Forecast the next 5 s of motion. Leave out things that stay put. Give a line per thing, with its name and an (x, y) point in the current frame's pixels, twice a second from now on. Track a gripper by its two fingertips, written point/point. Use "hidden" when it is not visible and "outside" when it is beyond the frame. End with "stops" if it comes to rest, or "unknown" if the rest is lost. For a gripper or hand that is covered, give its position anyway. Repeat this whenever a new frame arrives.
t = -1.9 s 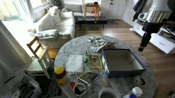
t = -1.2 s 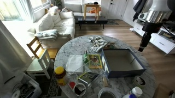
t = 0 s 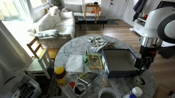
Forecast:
gripper: (146, 69)/(138, 73) (146, 81)/(136, 84) (144, 87)/(135, 90) (145, 90)/(135, 93) (146, 93)/(136, 96) (142, 92)/(137, 94) (147, 86)/(147, 86) (146, 79)/(142, 81) (144, 84)/(134, 87) (143, 89)/(134, 91) (142, 93)/(134, 94)

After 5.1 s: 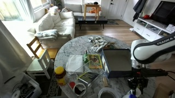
white pill bottle: (134, 93) (135, 89) (138, 69) (127, 63) (120, 65) (113, 66) (110, 67) stops
gripper: (141, 93)/(135, 94) (142, 89)/(136, 91) (146, 67)/(141, 69) (134, 61)/(129, 61) (125, 66)/(119, 65) (125, 65)/(117, 64) (136, 65)/(126, 65) (134, 63)/(124, 63) (124, 61)/(116, 61) (126, 59)/(118, 60) (121, 61)/(114, 63)

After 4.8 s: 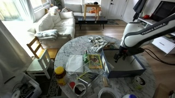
white pill bottle: (110, 67) (110, 67) (110, 66) (110, 66) (113, 66) (111, 62) (110, 60) (110, 57) (109, 55) (108, 58) (107, 59)
gripper: (123, 60)/(116, 62) (118, 61)/(112, 64) (112, 62)/(107, 64) (111, 62)/(106, 65) (111, 62)/(108, 64) (109, 58)/(106, 60) (107, 55)/(106, 57) (105, 53)/(104, 55) (106, 49)/(105, 51) (105, 53)/(104, 55) (103, 53)/(103, 56)

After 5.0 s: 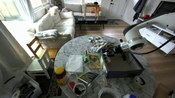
white pill bottle: (107, 59) (108, 61) (109, 61) (111, 61) stops
gripper: (103, 53)/(103, 56) (104, 54)/(105, 57) (105, 56)/(107, 60) (107, 53)/(110, 60) (106, 44)/(109, 51) (110, 41)/(112, 47) (110, 42)/(112, 48) (117, 47)/(120, 51) (129, 53)/(132, 58) (132, 55)/(135, 60) (143, 63)/(144, 67)

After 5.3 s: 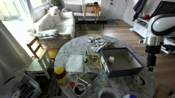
green tin can: (139, 82) (139, 82) (139, 82) (139, 82) (139, 83) (139, 83) (141, 83) (150, 82) (150, 72) (137, 63) (131, 63)
gripper: (149, 67)/(151, 71) (153, 77)/(156, 82) (150, 77)/(151, 83) (149, 77)/(148, 83) (145, 77)/(143, 82) (142, 76)/(140, 79) (141, 78)/(140, 79) (151, 80)/(151, 80) (151, 67)/(152, 68) (136, 58)/(135, 58) (128, 59)/(127, 60)

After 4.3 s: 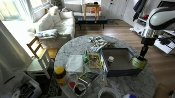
white pill bottle: (110, 61) (110, 61) (110, 61) (110, 61) (110, 61) (110, 61) (110, 61) (110, 61) (109, 60) (111, 60) (113, 58)
green tin can: (139, 62) (133, 63) (127, 63) (121, 64) (121, 64) (121, 64) (121, 64) (120, 64) (120, 63) (121, 63) (122, 62)
gripper: (141, 60)/(141, 60) (130, 57)/(129, 58) (125, 62)/(124, 62) (129, 55)/(124, 56) (139, 54)/(133, 54) (138, 57)/(132, 57) (134, 59)/(129, 58) (132, 60)/(131, 59) (132, 59)/(132, 59) (133, 58)/(132, 58) (133, 58)/(133, 58)

